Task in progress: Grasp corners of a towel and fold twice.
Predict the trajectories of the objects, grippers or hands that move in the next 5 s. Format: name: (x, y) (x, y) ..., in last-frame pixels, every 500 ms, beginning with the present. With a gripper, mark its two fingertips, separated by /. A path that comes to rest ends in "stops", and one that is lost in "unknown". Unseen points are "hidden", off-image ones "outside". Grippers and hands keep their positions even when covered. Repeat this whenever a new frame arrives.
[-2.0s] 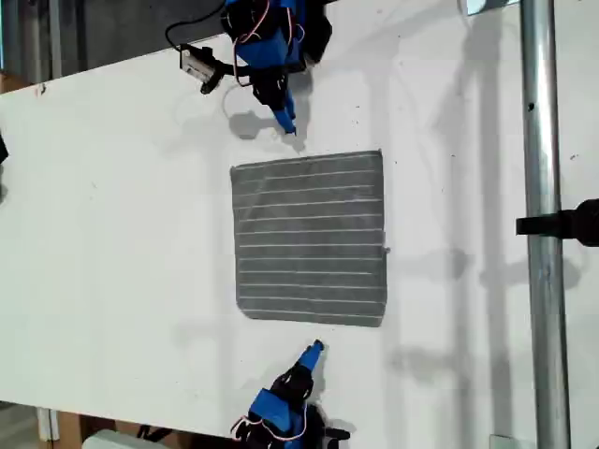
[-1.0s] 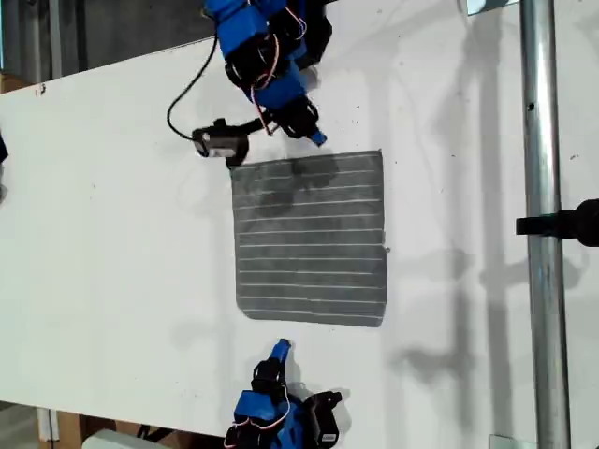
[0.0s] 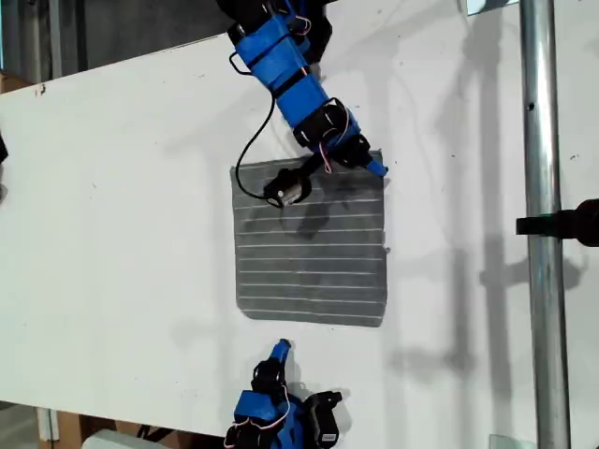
gray striped towel: (310, 239) (310, 239) (311, 239) (311, 239) (311, 239) (311, 239) (310, 239) (307, 239) (322, 243) (304, 244) (294, 244)
robot's left gripper: (286, 337)/(286, 337) (286, 337)/(286, 337) (292, 337)/(292, 337) (321, 324)/(321, 325) (354, 314)/(329, 326) (374, 312)/(349, 323) (370, 317)/(349, 328) (366, 310)/(365, 311) (372, 325)/(371, 325) (293, 305)/(293, 306) (237, 303)/(236, 304)
robot's right gripper: (350, 147)/(372, 169) (356, 153)/(369, 167) (356, 161)/(357, 161) (356, 164)/(356, 164) (356, 166)/(356, 166) (356, 166)/(356, 166) (356, 166)/(356, 166) (357, 166)/(357, 166) (372, 162)/(373, 162) (278, 176)/(278, 176) (221, 169)/(222, 169)

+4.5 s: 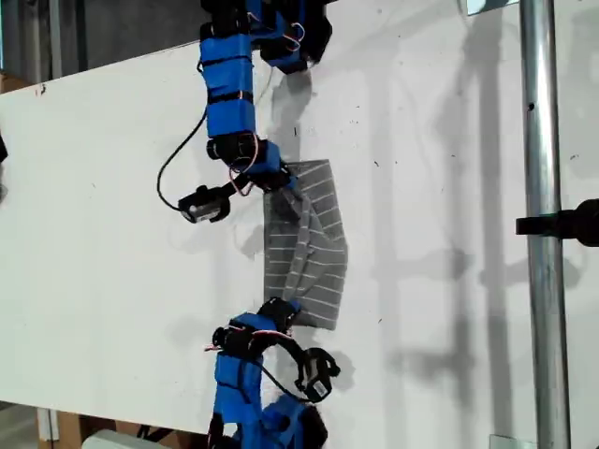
gray striped towel: (304, 244) (294, 244) (285, 244) (278, 244) (279, 244) (280, 243) (281, 243) (280, 241) (285, 188) (287, 169) (286, 188)
robot's left gripper: (299, 306)/(298, 307) (238, 302)/(237, 303) (276, 314)/(276, 314) (295, 321)/(294, 323) (297, 344)/(288, 365) (324, 354)/(321, 363) (322, 349)/(320, 356) stops
robot's right gripper: (283, 175)/(284, 175) (222, 170)/(222, 170) (263, 161)/(263, 162) (293, 153)/(293, 154) (281, 125)/(296, 150) (279, 102)/(281, 132) (275, 149)/(277, 177) (271, 177)/(271, 186) (274, 115)/(274, 116) (276, 129)/(276, 130) (274, 188)/(274, 189)

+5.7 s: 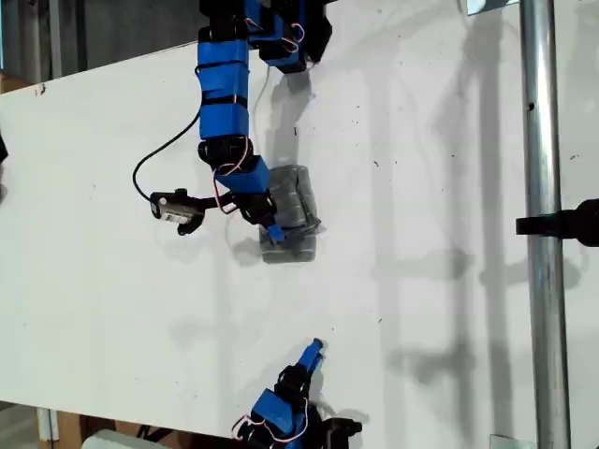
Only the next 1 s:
robot's right gripper: (271, 228)/(274, 237) (276, 120)/(276, 120) (295, 110)/(294, 116)

